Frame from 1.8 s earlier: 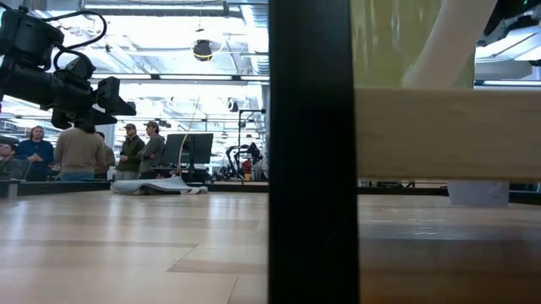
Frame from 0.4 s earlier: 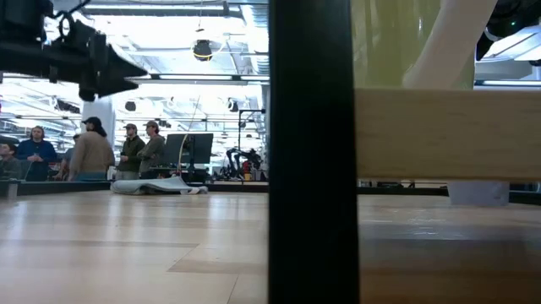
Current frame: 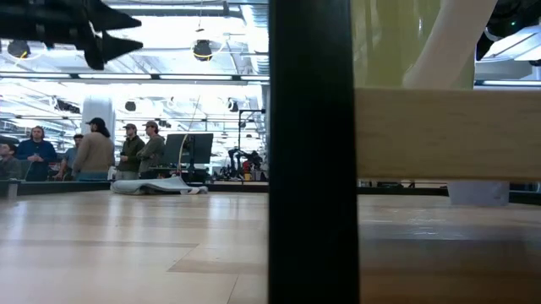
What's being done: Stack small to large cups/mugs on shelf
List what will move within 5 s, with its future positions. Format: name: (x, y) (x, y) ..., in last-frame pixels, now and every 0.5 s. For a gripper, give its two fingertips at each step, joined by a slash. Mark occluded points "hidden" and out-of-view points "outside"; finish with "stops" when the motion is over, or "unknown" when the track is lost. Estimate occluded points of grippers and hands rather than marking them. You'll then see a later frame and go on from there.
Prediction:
robot's left gripper: (144, 45)/(143, 25) (135, 54)/(135, 37) (105, 74)/(108, 58) (84, 85)/(78, 64) outside outside outside outside outside outside outside
robot's right gripper: (362, 76)/(360, 83) (356, 93)/(355, 100) (352, 88)/(351, 95) (352, 88)/(351, 95) (352, 89)/(351, 95) (352, 90)/(351, 96) (354, 91)/(352, 98) (355, 87)/(352, 95) stops

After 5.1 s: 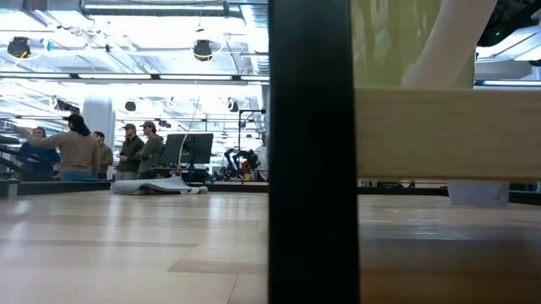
green mug with white handle: hidden hidden hidden hidden hidden (0, 106) (1, 116) (3, 129) (8, 139) (35, 149) (97, 154)
robot's left gripper: outside outside outside outside outside outside outside outside outside outside (47, 132)/(48, 134)

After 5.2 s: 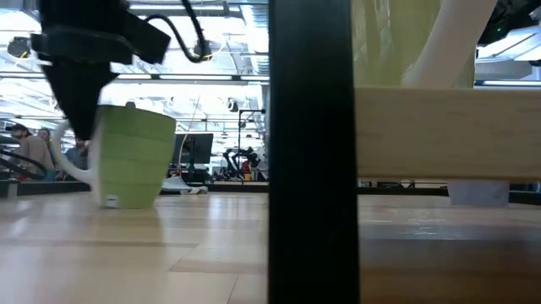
green mug with white handle: (125, 157) (207, 129) (276, 125) (294, 123) hidden hidden (292, 163) stops
robot's left gripper: (79, 136)/(81, 138) (172, 117)/(174, 117) (244, 120)/(245, 119) (267, 118)/(268, 117) (279, 155)/(281, 154) (281, 158)/(282, 158) (277, 160)/(279, 159) (277, 160)/(280, 158) (277, 160)/(280, 158) (276, 160)/(282, 155) (268, 163)/(276, 158)
robot's right gripper: (356, 80)/(350, 90) (359, 84)/(352, 94) (365, 93)/(358, 104) (368, 96)/(361, 108) (369, 98)/(363, 110) stops

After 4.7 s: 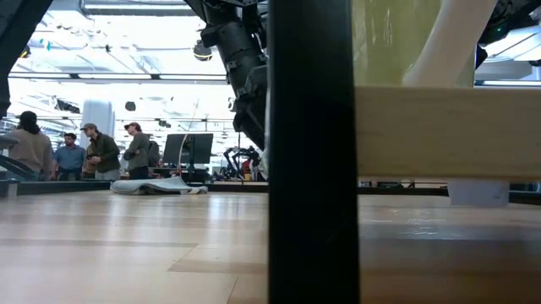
robot's left gripper: (275, 161)/(283, 154) (259, 160)/(266, 156) (255, 141)/(261, 137) (239, 76)/(245, 69) outside (174, 30)/(176, 18) (157, 74)/(156, 65) (154, 84)/(154, 75) (154, 84)/(154, 76) (151, 92)/(150, 85) (146, 101)/(145, 97)
robot's right gripper: (371, 100)/(364, 112) (371, 100)/(364, 112) (373, 102)/(366, 114) (373, 102)/(366, 114) (372, 102)/(367, 114) (372, 99)/(366, 112) (372, 87)/(362, 100) (377, 79)/(366, 96) (364, 85)/(355, 104) (365, 80)/(353, 108) (354, 72)/(351, 104)

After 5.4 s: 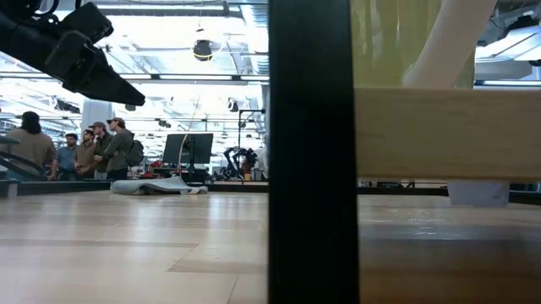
robot's left gripper: (145, 103)/(144, 99) (143, 106)/(141, 103) (141, 110)/(137, 105) (139, 112)/(134, 105) (136, 117)/(128, 114) (130, 124)/(121, 124) (130, 125)/(120, 125) (130, 124)/(120, 125) stops
robot's right gripper: (350, 61)/(358, 97) (318, 94)/(338, 123) (321, 122)/(349, 140) (321, 129)/(353, 147) (319, 147)/(355, 162) (313, 144)/(350, 160) (302, 137)/(338, 157) (303, 137)/(339, 157) (321, 147)/(353, 161) (323, 157)/(354, 168) (316, 166)/(345, 177)

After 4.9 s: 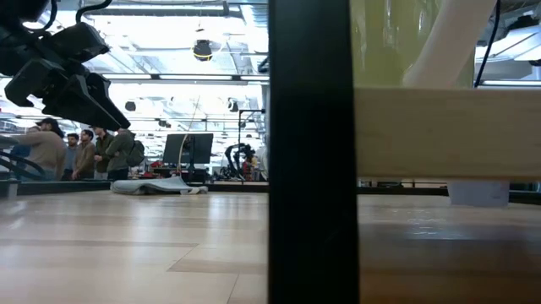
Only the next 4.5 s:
green mug with white handle: hidden hidden hidden hidden hidden hidden hidden hidden (473, 56) (501, 45)
robot's right gripper: (317, 169)/(347, 179) (320, 168)/(342, 176) (329, 171)/(335, 173) (332, 171)/(334, 172) (344, 140)/(346, 141) (376, 92)/(377, 92) (400, 62)/(400, 62) (420, 56)/(420, 57) (442, 86)/(441, 87) (480, 73)/(477, 75)

